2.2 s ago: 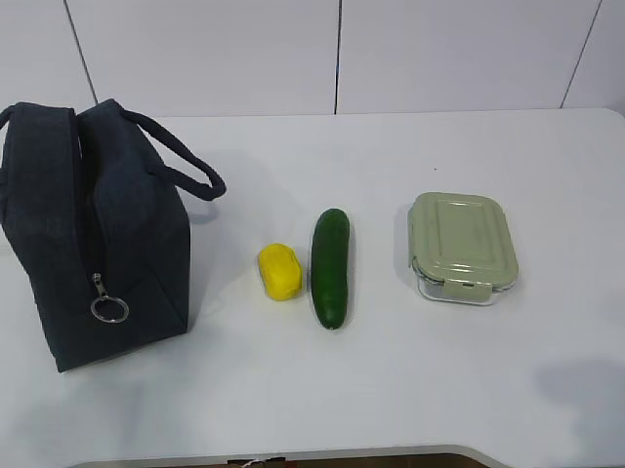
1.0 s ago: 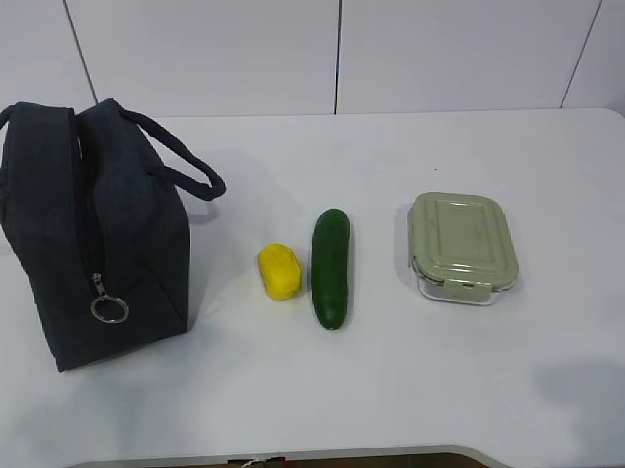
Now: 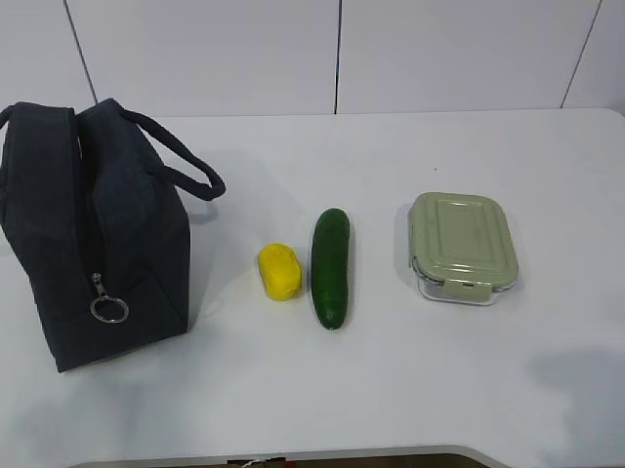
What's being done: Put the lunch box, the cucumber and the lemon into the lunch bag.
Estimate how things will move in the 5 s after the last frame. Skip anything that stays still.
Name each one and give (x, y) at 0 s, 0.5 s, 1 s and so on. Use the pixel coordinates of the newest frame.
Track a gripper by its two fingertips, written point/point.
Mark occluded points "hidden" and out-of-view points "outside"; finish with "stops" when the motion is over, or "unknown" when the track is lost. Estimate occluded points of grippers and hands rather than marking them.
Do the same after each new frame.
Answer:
robot's right gripper: outside outside outside outside (618, 261)/outside (574, 279)/(613, 274) (535, 222)/(572, 226) (535, 193)/(562, 212) (512, 223)/(543, 243) (495, 217)/(526, 239) (482, 226)/(508, 249)

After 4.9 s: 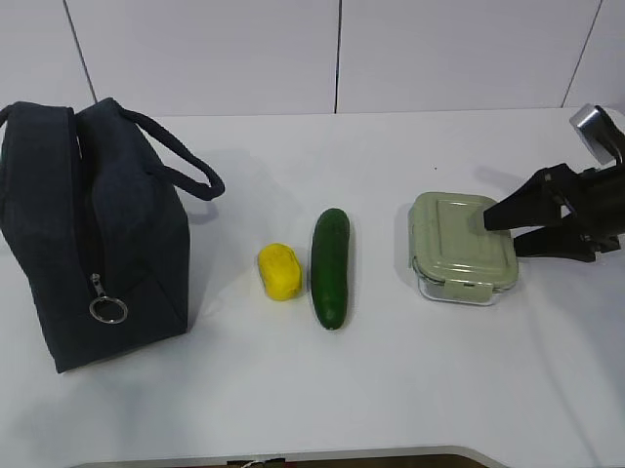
green-lidded lunch box: (463, 248) (460, 248) (457, 248) (454, 247) (453, 246) (451, 246) (450, 244) (449, 239) (448, 235) (454, 215) (464, 183)
robot's right gripper: (484, 227)/(511, 249) (476, 235)/(500, 258) (467, 234)/(486, 260) (468, 239)/(484, 259) (469, 239)/(482, 256) (469, 239)/(481, 256) (469, 238)/(481, 255) (468, 233)/(480, 250) (467, 228)/(479, 247) (472, 207)/(485, 226) (482, 172)/(495, 192)

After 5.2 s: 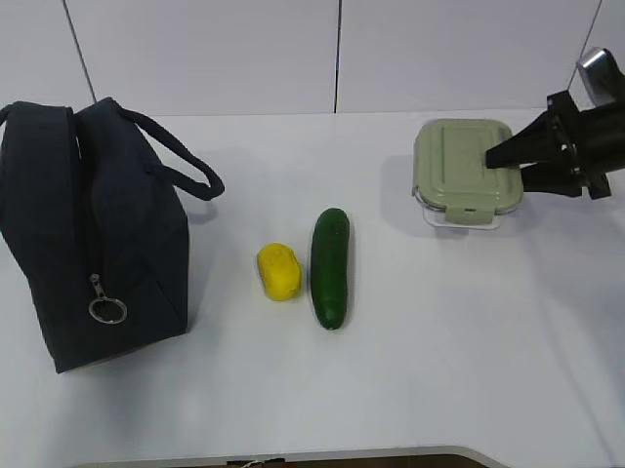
green-lidded lunch box: (468, 173) (428, 138) (389, 116) (350, 94) (312, 78) (275, 80) (239, 81) (203, 88) (168, 102) (156, 125) (164, 156)
robot's left gripper: outside outside outside outside outside/(5, 165) outside/(17, 178) (4, 186)/(7, 184) (27, 164)/(29, 163) (32, 165)/(34, 163) (35, 161)/(36, 160) (58, 164)/(59, 163)
robot's right gripper: (484, 163)/(498, 183) (441, 125)/(456, 144) (406, 81)/(423, 102) (364, 59)/(383, 80) (328, 64)/(349, 84) (302, 46)/(325, 67) (258, 60)/(285, 81) (225, 58)/(255, 82) (182, 59)/(218, 82) (171, 102)/(208, 119) (179, 134)/(215, 144)

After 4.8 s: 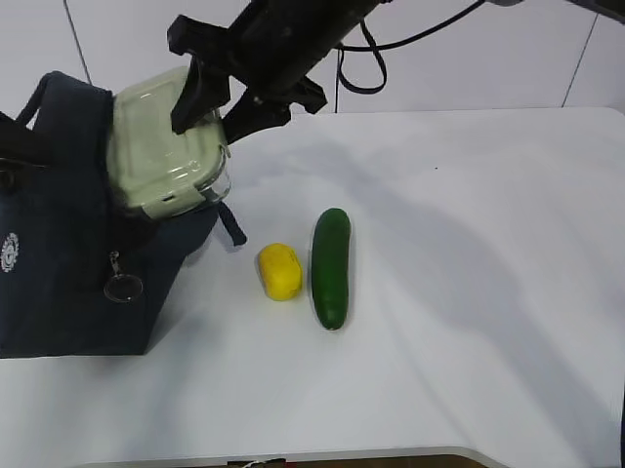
dark blue lunch bag: (98, 220) (116, 226) (135, 230) (133, 232) (129, 239) (125, 243) stops
green-lidded lunch box: (167, 144) (159, 173) (155, 209) (153, 223) (146, 239) (137, 246) stops
robot's left gripper: (48, 159)/(49, 157) (90, 170)/(92, 168) (99, 169)/(101, 168) (95, 174)/(96, 173) (87, 185)/(89, 184) (77, 192)/(78, 191) (73, 195)/(75, 194) stops
robot's right gripper: (181, 123)/(217, 135) (161, 148)/(198, 156) (148, 182)/(185, 185) (151, 196)/(188, 197) (131, 187)/(176, 190) (153, 133)/(197, 129) (219, 117)/(258, 110) (257, 80)/(298, 71) (311, 131)/(353, 120) (329, 171)/(374, 166) (318, 194)/(372, 192)

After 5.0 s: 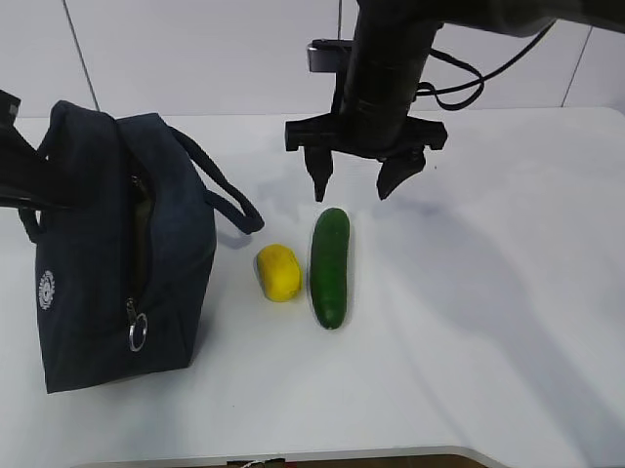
green cucumber: (330, 268) (330, 268) (330, 268) (330, 268) (330, 268) (331, 268) (333, 269) (335, 269) (334, 239) (319, 196) (296, 158)
robot's right gripper: (319, 196)/(374, 194) (306, 201)/(359, 202) (307, 224)/(358, 224) (303, 234)/(353, 234) (306, 234)/(354, 234) (313, 227)/(360, 229) (310, 234)/(356, 236) (317, 234)/(349, 236) (318, 207)/(351, 208) (308, 177)/(341, 178) (284, 110)/(322, 116)

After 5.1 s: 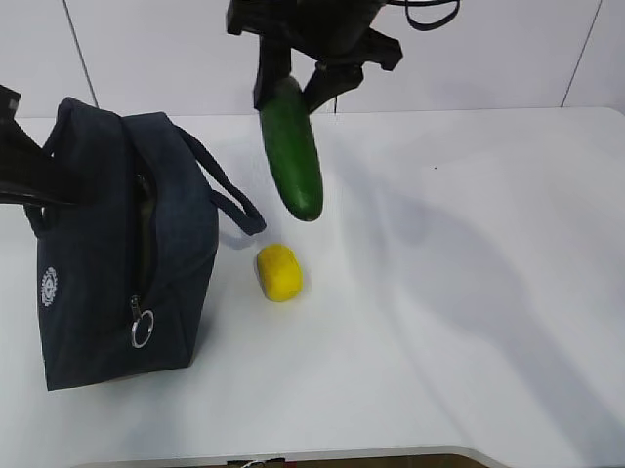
dark blue lunch bag: (125, 244) (125, 244) (125, 244) (125, 243) (126, 243) (127, 242) (125, 244) (123, 245) (121, 248) (117, 251) (112, 251)
green cucumber: (291, 149) (199, 146) (141, 152) (128, 189) (134, 210) (127, 220) hidden hidden hidden hidden hidden
robot's left gripper: (78, 194)/(80, 193) (78, 194)/(80, 193) (79, 193)/(80, 192) (78, 192)/(80, 191) (80, 189)/(81, 188) (80, 189)/(82, 188) (77, 193)/(79, 192) (76, 191)/(78, 190) (69, 199)/(71, 198) (59, 206)/(61, 205) (42, 204)/(43, 204)
robot's right gripper: (258, 105)/(296, 112) (156, 80)/(200, 91) (104, 95)/(149, 106) (106, 140)/(148, 145) (109, 152)/(151, 156) (96, 163)/(155, 166) (92, 153)/(153, 152) (136, 148)/(193, 137) (148, 114)/(205, 102) (214, 183)/(265, 161) (247, 198)/(298, 173)

